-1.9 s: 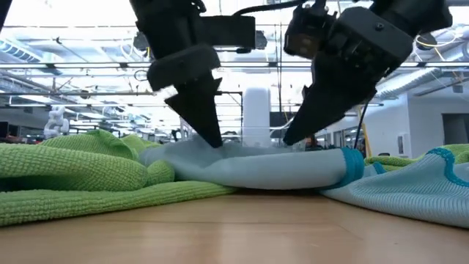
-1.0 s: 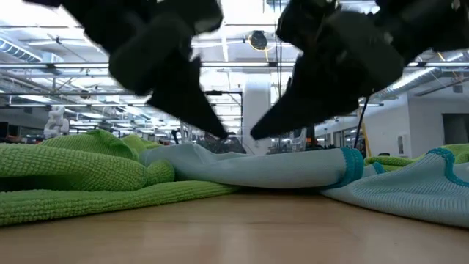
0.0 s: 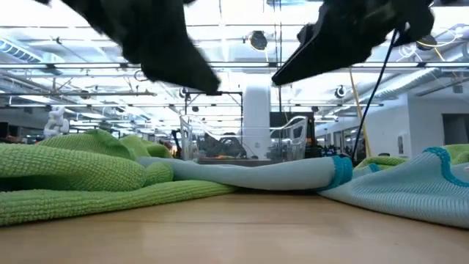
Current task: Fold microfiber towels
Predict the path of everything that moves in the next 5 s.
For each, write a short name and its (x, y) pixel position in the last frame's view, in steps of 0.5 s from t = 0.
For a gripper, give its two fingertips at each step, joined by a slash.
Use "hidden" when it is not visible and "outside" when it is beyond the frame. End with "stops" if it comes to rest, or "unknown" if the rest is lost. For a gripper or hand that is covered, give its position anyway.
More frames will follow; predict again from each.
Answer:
light blue microfiber towel: (253, 174) (253, 174) (253, 174) (251, 175) (243, 154) (239, 146) (246, 132) (250, 123) (250, 123) (255, 120) (255, 114)
robot's left gripper: (217, 88)/(219, 79) (249, 91)/(247, 89) (263, 156)/(262, 195) (254, 178)/(251, 195) (261, 143)/(261, 144) (258, 132)/(258, 132) (253, 112)/(253, 112) (266, 99)/(266, 100) (266, 100)/(266, 100) (275, 95)/(276, 95) (272, 87)/(273, 87)
robot's right gripper: (277, 84)/(275, 85) (297, 93)/(293, 92) (320, 136)/(316, 133) (319, 133)/(316, 130) (316, 125)/(313, 123) (310, 116)/(303, 114) (303, 93)/(297, 99) (291, 100)/(296, 102) (296, 116)/(296, 113) (285, 114)/(285, 113) (296, 133)/(297, 129)

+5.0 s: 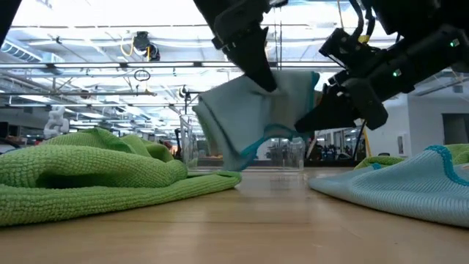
light blue microfiber towel: (255, 114) (253, 114) (251, 114) (251, 114) (256, 124) (264, 132) (261, 124) (246, 90) (238, 95) (243, 127) (248, 145)
robot's left gripper: (272, 87)/(273, 87) (264, 89)/(265, 89) (263, 90)/(263, 91) (265, 89)/(266, 89) (261, 100)/(262, 101) (263, 110)/(275, 110) (254, 117)/(256, 117) (247, 71)/(247, 71) (244, 87)/(244, 87) (248, 111)/(248, 112) (253, 124)/(253, 126)
robot's right gripper: (296, 133)/(297, 129) (309, 148)/(309, 138) (295, 132)/(295, 123) (281, 102)/(283, 99) (284, 105)/(284, 105) (283, 108)/(283, 108) (285, 113)/(285, 113) (281, 113)/(286, 107) (303, 90)/(310, 81) (337, 87)/(344, 84) (342, 89)/(348, 86)

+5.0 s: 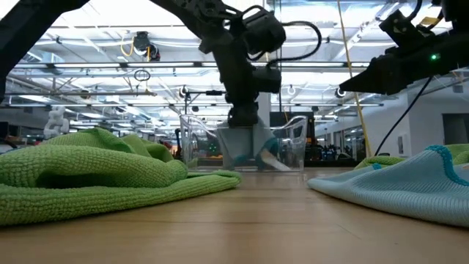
light blue microfiber towel: (248, 145) (250, 147) (250, 137) (248, 120) (245, 105) (238, 94) (234, 77) (234, 71) (240, 63) (243, 66) (245, 73)
robot's left gripper: (253, 124)/(253, 126) (255, 126)/(254, 132) (245, 122)/(247, 128) (249, 122)/(249, 122) (247, 81)/(248, 81) (241, 80)/(242, 80) (243, 50)/(243, 50) (243, 47)/(243, 47) (248, 39)/(248, 39) (246, 45)/(246, 45) (253, 42)/(253, 42)
robot's right gripper: (342, 89)/(348, 86) (341, 88)/(347, 85) (341, 88)/(347, 85) (325, 67)/(332, 72) (269, 75)/(280, 75) (250, 89)/(264, 85) (248, 83)/(262, 79) (249, 87)/(257, 82) (281, 70)/(281, 68) (268, 31)/(275, 41) (258, 52)/(266, 59)

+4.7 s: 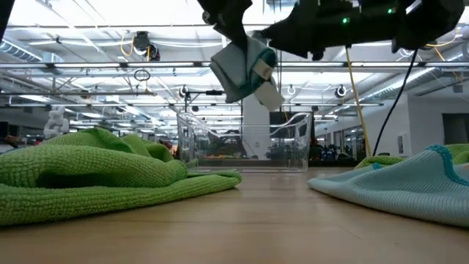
light blue microfiber towel: (243, 70) (246, 75) (250, 81) (254, 104) (256, 99) (257, 95) (264, 99) (276, 103) (273, 102) (270, 101) (269, 101)
robot's left gripper: (248, 46)/(248, 46) (253, 42)/(254, 42) (243, 67)/(243, 67) (245, 96)/(245, 98) (239, 96)/(243, 99) (242, 104)/(245, 106) (221, 106)/(224, 107) (221, 79)/(227, 78) (253, 69)/(267, 68) (248, 87)/(267, 87) (250, 102)/(269, 105)
robot's right gripper: (262, 37)/(271, 47) (260, 64)/(266, 67) (277, 62)/(277, 62) (278, 82)/(278, 82) (275, 70)/(275, 70) (278, 65)/(278, 65) (278, 69)/(278, 69) (279, 69)/(279, 69) (279, 69)/(279, 69) (279, 67)/(279, 67) (279, 66)/(279, 66)

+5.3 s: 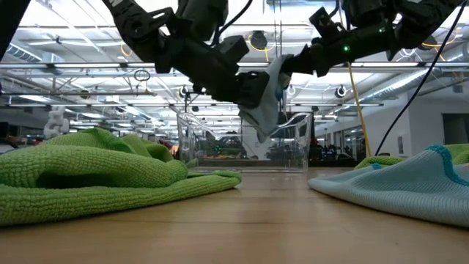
light blue microfiber towel: (265, 101) (253, 105) (244, 117) (244, 129) (244, 140) (245, 142) (244, 140) (242, 132) (245, 102) (242, 125) (242, 145)
robot's left gripper: (251, 101)/(259, 103) (230, 94)/(230, 95) (217, 113)/(218, 113) (219, 125)/(219, 125) (220, 132)/(220, 132) (224, 128)/(224, 129) (226, 123)/(227, 124) (225, 110)/(226, 110) (233, 79)/(234, 79) (224, 106)/(225, 105) (227, 124)/(228, 124)
robot's right gripper: (279, 69)/(279, 68) (279, 77)/(279, 77) (275, 106)/(275, 105) (277, 109)/(277, 109) (278, 110)/(278, 108) (269, 98)/(271, 101) (270, 99)/(274, 105) (266, 107)/(270, 111) (280, 92)/(282, 92) (288, 83)/(288, 84) (292, 88)/(291, 89)

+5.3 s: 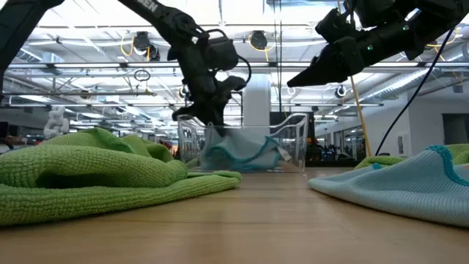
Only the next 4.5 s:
robot's left gripper: (221, 137)/(221, 137) (215, 140)/(220, 138) (213, 110)/(223, 107) (199, 83)/(205, 83) (180, 87)/(185, 87) (185, 63)/(188, 62) (185, 56)/(188, 53) (186, 49)/(189, 45) stops
robot's right gripper: (291, 84)/(289, 86) (291, 85)/(290, 87) (285, 80)/(286, 85) (241, 91)/(243, 94) (211, 107)/(214, 111) (212, 133)/(212, 133) (220, 152)/(220, 152) (222, 129)/(222, 129) (224, 154)/(224, 154) (236, 172)/(236, 172)

